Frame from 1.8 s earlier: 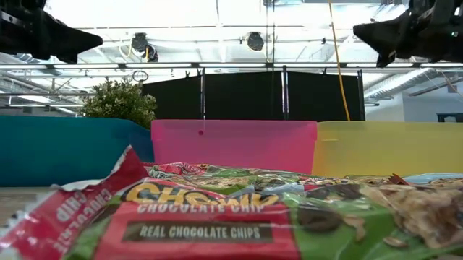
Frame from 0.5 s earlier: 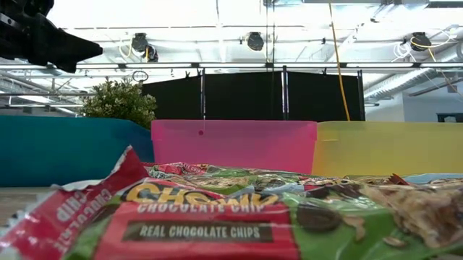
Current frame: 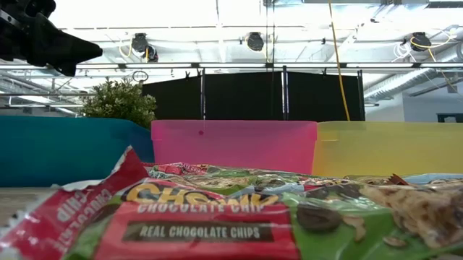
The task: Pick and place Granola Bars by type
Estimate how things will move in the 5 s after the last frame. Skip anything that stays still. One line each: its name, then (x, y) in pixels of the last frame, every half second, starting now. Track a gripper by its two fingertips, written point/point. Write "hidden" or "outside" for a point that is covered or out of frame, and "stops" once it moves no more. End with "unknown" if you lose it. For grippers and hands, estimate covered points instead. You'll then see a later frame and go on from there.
green and red chocolate chip granola bar: (242, 222) (242, 222) (242, 222) (240, 223) (230, 223) (237, 180) (294, 32) (253, 1) hidden hidden hidden
robot's left gripper: (101, 51)/(98, 49) (101, 51)/(98, 49) (100, 59)/(97, 57) (99, 63)/(96, 61) stops
robot's right gripper: outside outside outside/(338, 32) (429, 166)/(329, 149) (399, 237)/(316, 197) (333, 216)/(317, 210) outside/(302, 5) (215, 21)/(215, 24) (231, 135)/(231, 135) (232, 143)/(232, 143) (233, 125)/(234, 126)

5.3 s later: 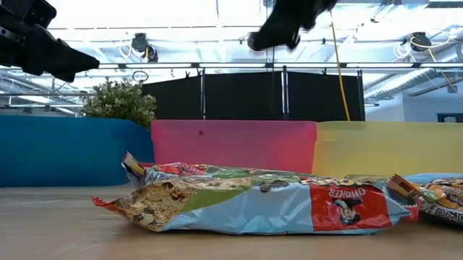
green and red chocolate chip granola bar: (259, 204) (259, 204) (259, 204) (259, 204) (254, 204) (245, 203) (236, 201) (230, 200) (229, 200) (216, 204) (206, 200)
green and red chocolate chip granola bar: (223, 185) (223, 185) (223, 185) (223, 185) (221, 185) (217, 185) (214, 185) (212, 185) stops
robot's right gripper: (244, 39)/(244, 46) outside (250, 32)/(243, 48) (319, 38)/(289, 66) (297, 101)/(274, 112) (267, 164)/(252, 159) (251, 128)/(239, 129) (245, 145)/(234, 143) (261, 134)/(249, 132) (283, 202)/(265, 188) (261, 180)/(255, 176)

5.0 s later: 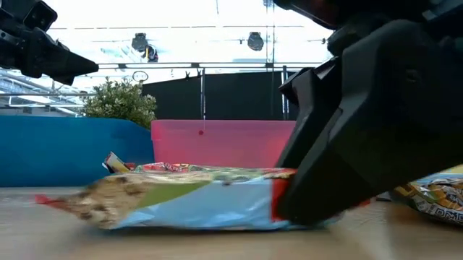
green and red chocolate chip granola bar: (206, 200) (215, 155) (223, 110) (228, 82) hidden hidden hidden hidden hidden hidden hidden
robot's right gripper: (261, 180)/(255, 176) outside (235, 62)/(235, 62) (235, 85)/(235, 86) (230, 139)/(230, 138) (234, 162)/(233, 161) (234, 119)/(236, 119) (219, 29)/(218, 43) (200, 16)/(199, 42) (204, 106)/(199, 115) (219, 188)/(206, 172)

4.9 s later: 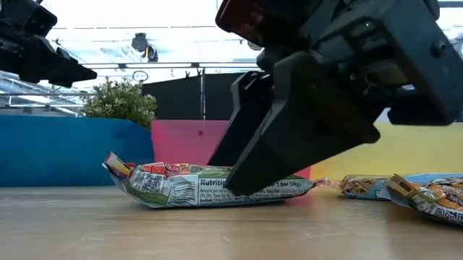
green and red chocolate chip granola bar: (208, 185) (203, 188) (197, 192) (197, 150) (205, 79) (216, 108) hidden hidden hidden hidden hidden
robot's right gripper: (216, 177)/(204, 165) (229, 193)/(215, 175) (243, 207)/(222, 194) (209, 179)/(205, 176) (189, 1)/(189, 6) (219, 111)/(220, 111) (220, 148)/(221, 147) (223, 137)/(225, 135) (264, 47)/(265, 51) (325, 44)/(325, 44) (381, 142)/(380, 142)

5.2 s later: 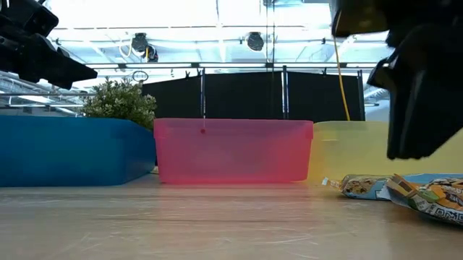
light blue and orange granola bar: (405, 187) (407, 187) (398, 173) (363, 85) (340, 79) hidden hidden hidden hidden hidden hidden
robot's right gripper: (378, 136)/(372, 140) (407, 176)/(390, 173) (388, 189)/(382, 189) (335, 43)/(332, 51) (328, 69)/(326, 69) (342, 147)/(340, 147) (350, 154)/(346, 153) (330, 118)/(327, 118) (366, 1)/(357, 16) outside outside

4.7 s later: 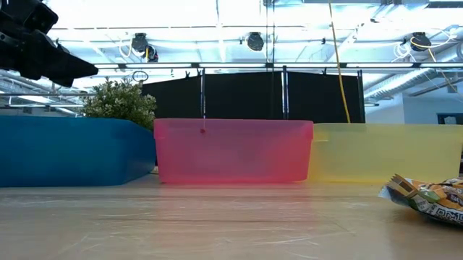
light blue and orange granola bar: (450, 194) (450, 194) (447, 193) (436, 185) (403, 144) (330, 60) hidden hidden hidden hidden hidden
robot's right gripper: outside outside outside outside (410, 95)/(397, 102) (318, 52)/(317, 53) (329, 141)/(326, 140) (333, 156)/(331, 155) (336, 152)/(334, 149) (330, 86)/(327, 90) (412, 2)/(392, 24)

